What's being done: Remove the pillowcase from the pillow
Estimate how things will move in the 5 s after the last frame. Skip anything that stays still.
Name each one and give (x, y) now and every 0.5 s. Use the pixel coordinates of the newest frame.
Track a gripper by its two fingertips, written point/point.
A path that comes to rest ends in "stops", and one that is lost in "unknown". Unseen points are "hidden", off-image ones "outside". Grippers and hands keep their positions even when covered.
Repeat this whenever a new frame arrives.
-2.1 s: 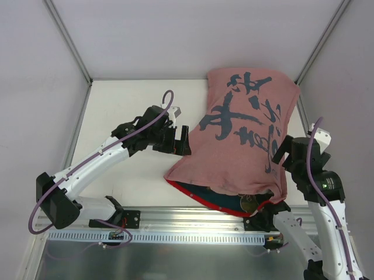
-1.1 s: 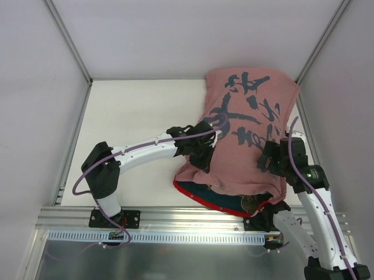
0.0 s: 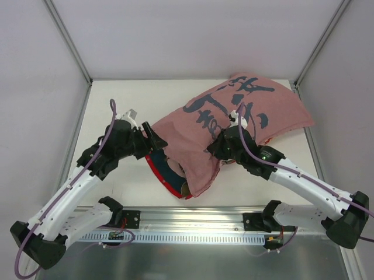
pink patterned pillowcase: (225, 129) (225, 128) (226, 128) (226, 129) (226, 130) (226, 131) (226, 129) (228, 126) (229, 126) (232, 124) (232, 124)
robot's left gripper: (156, 149)/(167, 143) (160, 166)/(174, 155) (180, 154)/(189, 148) (179, 150)/(191, 143) (186, 143)/(186, 143) (189, 138)/(189, 138) (179, 133)/(183, 130) (162, 130)/(173, 125) (158, 163)/(172, 156) (169, 149)/(181, 141) (180, 137)/(180, 137)
robot's right gripper: (209, 147)/(209, 147) (208, 143)/(209, 143) (215, 145)/(215, 145) (217, 148)/(217, 148) (205, 151)/(226, 150) (182, 163)/(202, 150) (200, 148)/(200, 148) (211, 138)/(211, 138) (202, 137)/(202, 137) (200, 134)/(201, 134) (212, 144)/(214, 144)

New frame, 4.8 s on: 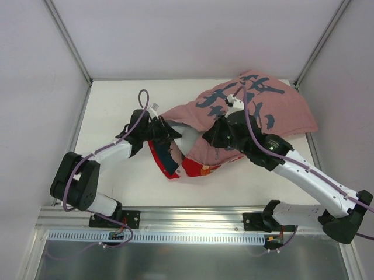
pink patterned pillowcase: (235, 121) (228, 129) (223, 132) (221, 135) (225, 133) (225, 133) (228, 127) (227, 121) (227, 120) (226, 120) (224, 123)
white pillow: (235, 119) (230, 123) (227, 125) (224, 128) (222, 128) (222, 126) (223, 121) (217, 119) (214, 121) (213, 121) (211, 125)
robot's left gripper: (180, 136)/(181, 135) (177, 141)/(178, 141) (174, 143)/(175, 143) (175, 150)/(176, 149) (177, 147)/(177, 147) (182, 135)/(182, 135) (186, 119)/(186, 119) (169, 112)/(169, 111) (168, 113)/(168, 113) (166, 112)/(166, 111) (167, 123)/(167, 122)
robot's right gripper: (204, 135)/(204, 135) (187, 141)/(209, 133) (171, 137)/(183, 128) (184, 116)/(184, 116) (202, 107)/(202, 107) (199, 101)/(219, 102) (200, 137)/(223, 130) (228, 153)/(228, 153) (230, 166)/(230, 166) (224, 162)/(248, 159) (186, 116)/(210, 108)

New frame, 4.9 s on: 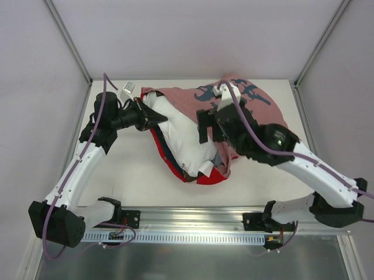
pink patterned pillowcase: (223, 123) (226, 125) (229, 126) (230, 129) (233, 142) (231, 150) (221, 148) (214, 146) (195, 141) (194, 135) (204, 137)
white pillow: (210, 123) (211, 129) (212, 131) (207, 133) (198, 136) (188, 138) (178, 137) (172, 133) (153, 128) (150, 124) (145, 125)
robot's left gripper: (166, 118)/(167, 117) (167, 135)/(168, 135) (167, 139)/(167, 139) (167, 136)/(168, 136) (153, 120)/(154, 120) (141, 119)/(141, 118) (131, 116)/(131, 115) (127, 110)/(127, 109) (105, 107)/(105, 106) (105, 105)/(106, 104) (98, 95)/(98, 94)
robot's right gripper: (199, 127)/(224, 120) (160, 112)/(180, 102) (172, 103)/(172, 103) (192, 102)/(201, 103) (244, 101)/(264, 109) (254, 135)/(265, 149) (254, 136)/(267, 147) (258, 167)/(274, 181) (244, 171)/(258, 183) (240, 178)/(240, 178) (291, 145)/(291, 145)

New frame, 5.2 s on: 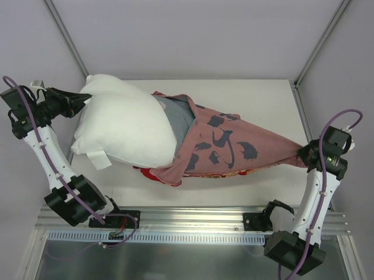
pink patterned pillowcase: (216, 143) (213, 147) (213, 152) (212, 152) (211, 152) (212, 153) (215, 156) (216, 157) (220, 154) (220, 152) (224, 145)
white pillow: (140, 127) (140, 136) (142, 148) (142, 149) (143, 150) (144, 150) (143, 149) (143, 148) (146, 142) (140, 142) (133, 135)
robot's left gripper: (89, 94)/(89, 93) (90, 111)/(87, 94) (93, 109)/(110, 94) (109, 115)/(129, 105) (127, 128)/(128, 128) (127, 118)/(128, 117) (131, 115)/(132, 115) (132, 116)/(133, 116) (125, 116)/(126, 116) (111, 115)/(112, 115) (94, 109)/(95, 109)
robot's right gripper: (302, 154)/(302, 154) (293, 161)/(293, 161) (292, 161)/(292, 161) (288, 162)/(288, 162) (280, 154)/(292, 169) (270, 126)/(287, 138) (252, 113)/(268, 126) (241, 120)/(242, 122) (273, 112)/(273, 112) (293, 119)/(293, 119) (314, 114)/(314, 114)

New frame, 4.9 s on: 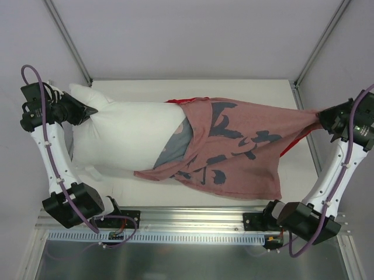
pink patterned pillowcase: (229, 146) (207, 144) (206, 142) (206, 141) (206, 139) (213, 132) (223, 143) (223, 155) (221, 159) stops
white pillow: (133, 135) (132, 134) (135, 130) (134, 128) (137, 119) (139, 119) (133, 130) (129, 139) (120, 144) stops
robot's left gripper: (95, 110)/(95, 110) (88, 117)/(99, 101) (103, 145)/(124, 133) (114, 158)/(129, 142) (128, 137)/(128, 137) (121, 126)/(121, 125) (96, 125)/(96, 124) (86, 131)/(95, 114) (110, 109)/(129, 98) (137, 124)/(140, 123) (135, 124)/(136, 123)
robot's right gripper: (320, 115)/(320, 115) (281, 119)/(296, 134) (250, 152)/(270, 161) (239, 164)/(259, 169) (223, 179)/(242, 180) (257, 157)/(257, 157) (307, 152)/(307, 152) (286, 146)/(300, 161) (271, 149)/(289, 163) (262, 150)/(280, 161) (231, 137)/(248, 148)

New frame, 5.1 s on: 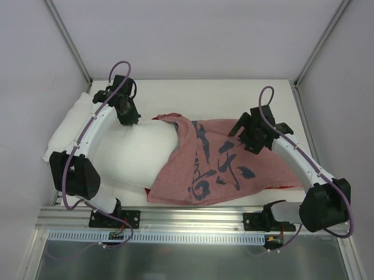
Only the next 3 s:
pink patterned pillowcase: (220, 161) (220, 162) (222, 160) (260, 134) (258, 139) (254, 140) (251, 141)
white pillow: (119, 146) (119, 147) (118, 147) (123, 117) stops
robot's left gripper: (136, 124)/(136, 124) (136, 125)/(137, 125) (134, 124)/(134, 124) (109, 97)/(109, 96) (111, 94)/(111, 94) (114, 104)/(127, 89) (126, 115)/(144, 106)
robot's right gripper: (230, 135)/(245, 147) (226, 133)/(235, 150) (242, 135)/(242, 135) (303, 95)/(303, 95) (291, 112)/(291, 112) (238, 115)/(254, 127) (266, 118)/(287, 128)

